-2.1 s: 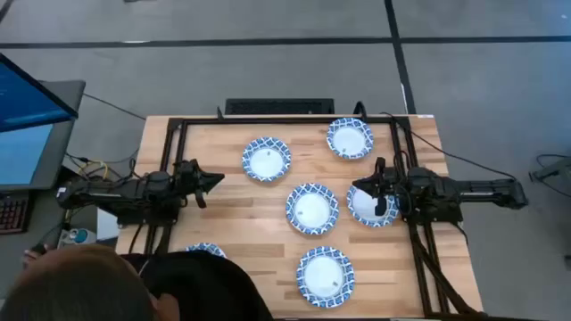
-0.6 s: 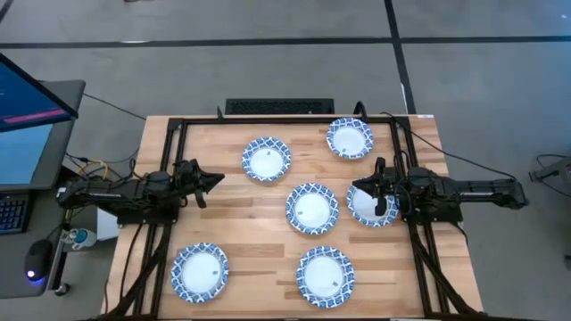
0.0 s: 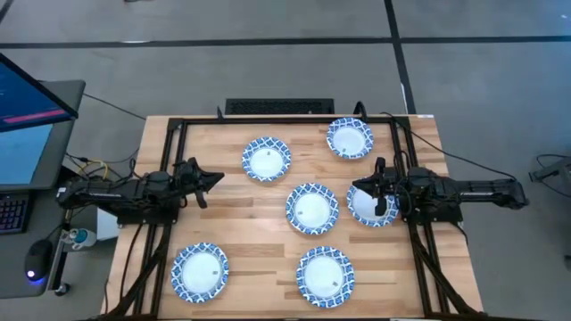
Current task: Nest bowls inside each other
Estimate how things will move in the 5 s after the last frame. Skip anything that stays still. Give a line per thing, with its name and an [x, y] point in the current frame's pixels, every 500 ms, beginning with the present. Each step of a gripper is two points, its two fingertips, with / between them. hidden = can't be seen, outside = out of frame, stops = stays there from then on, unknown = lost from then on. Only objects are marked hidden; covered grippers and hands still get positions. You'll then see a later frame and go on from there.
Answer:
robot's left gripper: [225, 175]/[225, 175] [225, 175]/[225, 175] [219, 168]/[219, 168] [222, 146]/[222, 146] [248, 141]/[248, 141] [256, 135]/[256, 135] [296, 143]/[296, 143] [296, 136]/[296, 136] [293, 145]/[293, 145] [285, 152]/[285, 152] [283, 144]/[283, 144]
robot's right gripper: [352, 184]/[352, 182] [352, 182]/[353, 181] [356, 174]/[356, 173] [360, 171]/[359, 170] [368, 161]/[368, 159] [369, 158]/[369, 156] [365, 142]/[366, 141] [360, 152]/[361, 150] [344, 159]/[345, 157] [339, 154]/[340, 152] [341, 153]/[342, 151]

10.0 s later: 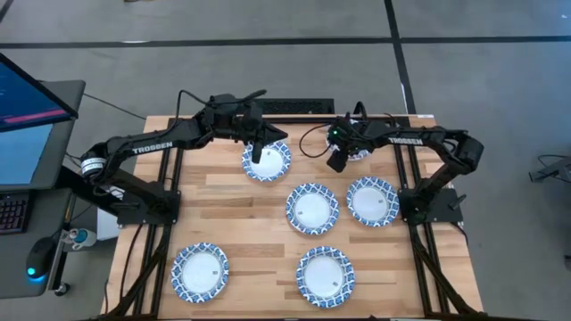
blue patterned paper bowl: [349, 140] [350, 140] [349, 140] [348, 139] [347, 138] [336, 139] [324, 150] [312, 177] [307, 198] [306, 204] [302, 206]
robot's left gripper: [287, 134]/[287, 134] [287, 122]/[287, 122] [284, 110]/[284, 110] [284, 110]/[284, 110] [285, 108]/[285, 108] [285, 108]/[285, 108] [270, 105]/[270, 105] [257, 112]/[257, 112] [255, 118]/[255, 118] [252, 123]/[252, 123] [247, 124]/[247, 124]
robot's right gripper: [335, 155]/[341, 147] [336, 156]/[342, 147] [342, 160]/[347, 151] [341, 164]/[345, 155] [343, 161]/[346, 155] [343, 162]/[343, 162] [323, 168]/[323, 168] [319, 201]/[319, 201] [318, 221]/[318, 221] [310, 223]/[310, 222] [304, 229]/[305, 224]

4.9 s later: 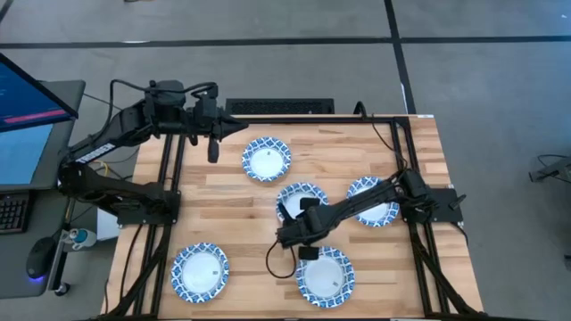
robot's left gripper: [248, 125]/[248, 125] [247, 125]/[247, 125] [244, 147]/[244, 147] [254, 163]/[254, 163] [265, 166]/[265, 166] [266, 168]/[266, 168] [274, 155]/[274, 155] [272, 149]/[272, 149] [278, 163]/[278, 163] [277, 169]/[277, 169] [271, 178]/[271, 178]
robot's right gripper: [305, 231]/[305, 226] [300, 232]/[300, 223] [288, 215]/[289, 207] [281, 171]/[284, 163] [283, 156]/[286, 148] [290, 154]/[291, 146] [345, 126]/[346, 118] [349, 142]/[348, 134] [336, 167]/[334, 161] stops

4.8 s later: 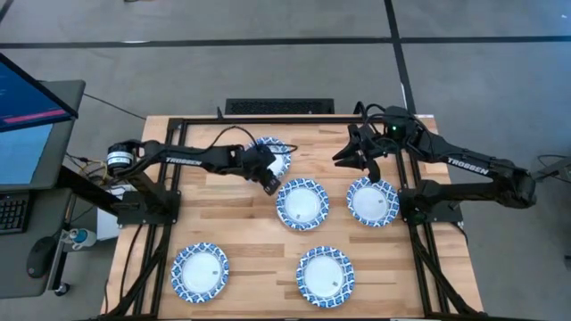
blue patterned paper bowl: [266, 159] [266, 159] [266, 159] [266, 159] [266, 159] [266, 160] [266, 160] [267, 159] [266, 159] [269, 162] [279, 174]
robot's left gripper: [275, 177]/[275, 177] [267, 180]/[267, 180] [267, 181]/[267, 181] [269, 177]/[269, 177] [284, 159]/[285, 162] [285, 157]/[286, 160] [274, 161]/[277, 168] [273, 175]/[276, 184] [272, 173]/[276, 181] [272, 182]/[272, 182] [286, 182]/[286, 182]
robot's right gripper: [335, 164]/[333, 158] [335, 164]/[332, 158] [335, 163]/[332, 157] [335, 163]/[332, 157] [333, 160]/[331, 154] [333, 160]/[331, 155] [333, 160]/[331, 155] [333, 162]/[331, 156] [333, 169]/[331, 163] [334, 169]/[331, 164] [346, 172]/[344, 166]

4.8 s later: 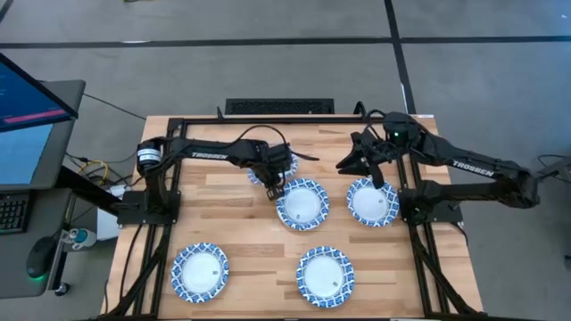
blue patterned paper bowl: [272, 165] [290, 187] [305, 204] stops
robot's left gripper: [277, 183]/[277, 183] [294, 187]/[294, 187] [310, 217]/[310, 217] [308, 221]/[308, 221] [318, 214]/[321, 220] [345, 205]/[347, 210] [356, 188]/[356, 193] [347, 158]/[349, 165] [340, 149]/[341, 155] [342, 140]/[343, 147] [337, 136]/[338, 143]
robot's right gripper: [339, 172]/[336, 167] [357, 175]/[355, 169] [364, 176]/[362, 170] [365, 177]/[362, 171] [365, 177]/[362, 171] [364, 176]/[362, 170] [364, 177]/[363, 171] [360, 176]/[359, 171] [371, 179]/[371, 173] [379, 174]/[380, 168] [382, 173]/[384, 167]

